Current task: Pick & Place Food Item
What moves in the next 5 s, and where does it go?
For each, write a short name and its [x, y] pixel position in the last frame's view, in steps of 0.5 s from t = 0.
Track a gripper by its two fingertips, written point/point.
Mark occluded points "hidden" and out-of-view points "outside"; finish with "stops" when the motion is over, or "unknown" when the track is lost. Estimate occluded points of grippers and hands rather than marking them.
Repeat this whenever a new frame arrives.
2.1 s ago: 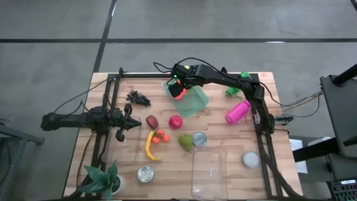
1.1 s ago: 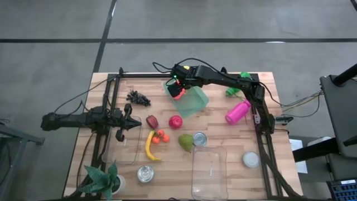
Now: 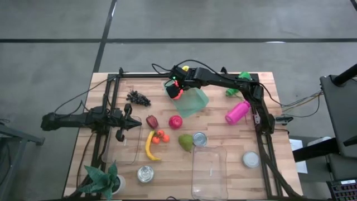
robot's right gripper: [175, 88]/[182, 83] [173, 86]/[180, 81] [172, 86]/[180, 81] [182, 87]/[190, 82] [206, 89]/[216, 84] [218, 88]/[228, 89] [221, 95]/[229, 100] [222, 90]/[230, 95] [226, 91]/[233, 97] stops

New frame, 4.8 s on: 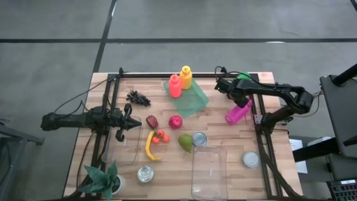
green bottle: [238, 85] [238, 84] [238, 84] [238, 84] [239, 84] [227, 77] [218, 84] [217, 85] [216, 88] [216, 90] [215, 91]
robot's right gripper: [226, 92]/[234, 98] [225, 91]/[233, 97] [226, 90]/[234, 95] [224, 91]/[231, 95] [225, 92]/[230, 95] [225, 94]/[228, 96] [222, 99]/[226, 101] [225, 94]/[229, 95] [231, 84]/[234, 84] [226, 86]/[230, 85] [228, 89]/[231, 87]

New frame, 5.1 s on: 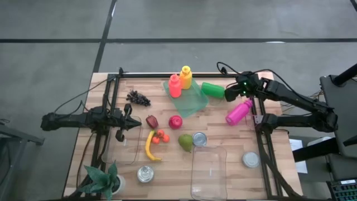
robot's right gripper: [228, 89]/[232, 87] [225, 96]/[232, 91] [224, 98]/[230, 93] [228, 98]/[234, 89] [227, 98]/[232, 88] [226, 99]/[229, 89] [225, 102]/[228, 92] stops

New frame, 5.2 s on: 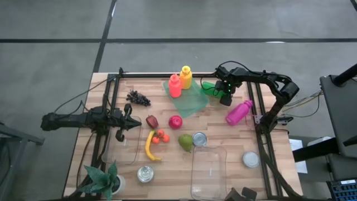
green bottle: [215, 90] [215, 90] [215, 90] [215, 90] [216, 88] [218, 85] [218, 84] [218, 87] [219, 91] [221, 93] [220, 95]
robot's right gripper: [225, 99]/[227, 93] [225, 99]/[227, 94] [225, 99]/[227, 94] [225, 100]/[227, 94] [225, 99]/[227, 93] [227, 98]/[231, 93] [220, 98]/[225, 98] [215, 105]/[219, 108] [217, 101]/[220, 107] [217, 98]/[219, 106] [214, 94]/[216, 103]

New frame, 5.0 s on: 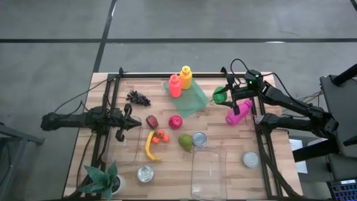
green bottle: [220, 95] [213, 90] [202, 89] [202, 90] [201, 90] [197, 91] [191, 94] [189, 99] [188, 102] [185, 104] [184, 105]
robot's right gripper: [214, 94]/[216, 103] [207, 87]/[208, 95] [198, 84]/[198, 93] [197, 87]/[197, 96] [196, 86]/[196, 94] [194, 84]/[194, 93] [186, 88]/[186, 96] [184, 94]/[185, 103] [183, 98]/[184, 106] [180, 99]/[181, 108] [178, 100]/[180, 108]

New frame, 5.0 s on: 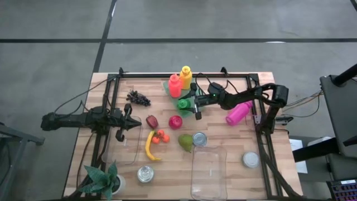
green bottle: [184, 105] [185, 105] [185, 105] [185, 105] [185, 105] [185, 105] [185, 105] [186, 105] [187, 103] [189, 100] [190, 99]
robot's right gripper: [178, 100]/[180, 108] [179, 100]/[181, 108] [179, 100]/[181, 108] [180, 100]/[181, 108] [180, 100]/[181, 108] [180, 100]/[181, 108] [180, 100]/[181, 108] [180, 98]/[182, 111] [180, 98]/[182, 110] [181, 90]/[181, 104] [193, 76]/[185, 84]

